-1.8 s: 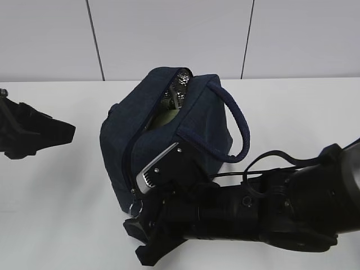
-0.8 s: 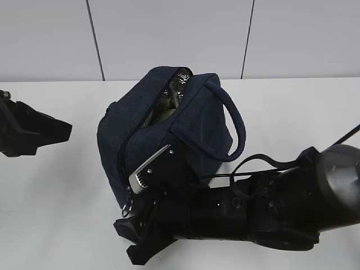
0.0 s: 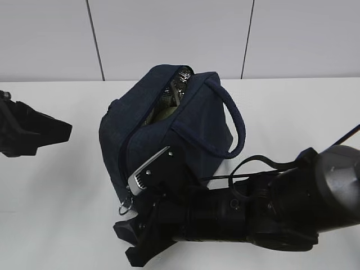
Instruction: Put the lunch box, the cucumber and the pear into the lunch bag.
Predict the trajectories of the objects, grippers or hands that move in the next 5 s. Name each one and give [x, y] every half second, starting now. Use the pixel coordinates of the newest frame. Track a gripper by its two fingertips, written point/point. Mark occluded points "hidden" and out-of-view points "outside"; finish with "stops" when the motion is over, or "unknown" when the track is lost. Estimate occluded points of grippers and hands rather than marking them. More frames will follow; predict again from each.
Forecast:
robot's left gripper: [58, 129]/[69, 133] [58, 129]/[69, 133] [58, 129]/[69, 133] [59, 129]/[69, 133] [59, 129]/[69, 133] [59, 129]/[69, 133] [59, 129]/[69, 133] [58, 129]/[69, 133] [58, 129]/[69, 134] [58, 129]/[69, 134] [59, 137]/[70, 142]
robot's right gripper: [119, 229]/[137, 209] [117, 219]/[137, 203] [117, 220]/[137, 203] [126, 223]/[141, 209] [127, 221]/[142, 207] [130, 216]/[140, 206] [135, 210]/[135, 210] [138, 205]/[138, 205] [127, 219]/[127, 219] [125, 200]/[125, 200] [118, 162]/[118, 162]

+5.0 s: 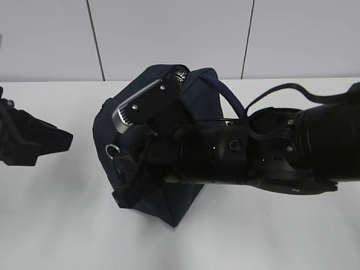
navy lunch bag: [165, 143] [165, 143] [165, 143] [165, 143] [165, 143] [165, 142] [164, 140] [166, 141] [169, 143] [173, 146] [174, 150]
robot's left gripper: [59, 137]/[70, 142] [74, 153]/[84, 158] [95, 173]/[103, 181] [99, 192]/[109, 203] [113, 175]/[123, 183] [121, 178]/[122, 179] [122, 178]/[122, 178] [123, 178]/[123, 178] [122, 181]/[122, 182] stops
robot's right gripper: [118, 162]/[118, 162] [120, 146]/[120, 146] [121, 146]/[121, 146] [121, 146]/[121, 146] [121, 146]/[121, 146] [116, 139]/[116, 139] [117, 108]/[117, 108] [150, 85]/[150, 85] [180, 63]/[180, 63] [209, 58]/[209, 58] [226, 73]/[226, 73]

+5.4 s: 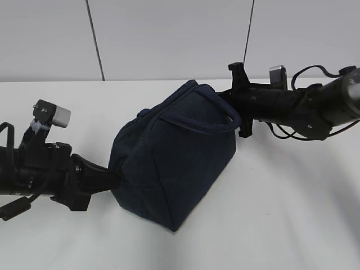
robot's left gripper: [120, 184]/[121, 184] [119, 184]/[119, 184] [112, 184]/[120, 190] [89, 161]/[100, 171] [59, 142]/[72, 151] [47, 133]/[61, 145] [46, 135]/[59, 148] [45, 131]/[58, 143] [42, 128]/[56, 140] stops
robot's right gripper: [215, 98]/[215, 98] [213, 84]/[213, 85] [229, 47]/[230, 70] [218, 67]/[229, 78] [241, 41]/[253, 48] [221, 60]/[224, 66] [231, 66]/[231, 66] [276, 20]/[276, 20] [332, 57]/[332, 57] outside [327, 91]/[327, 91]

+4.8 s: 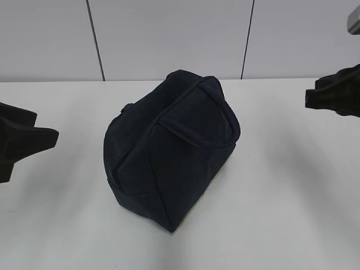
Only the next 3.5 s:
robot's left gripper: [41, 126]/[56, 138] [41, 127]/[55, 137] outside outside outside stops
robot's right gripper: [317, 88]/[317, 88] [344, 109]/[344, 109] outside outside stops

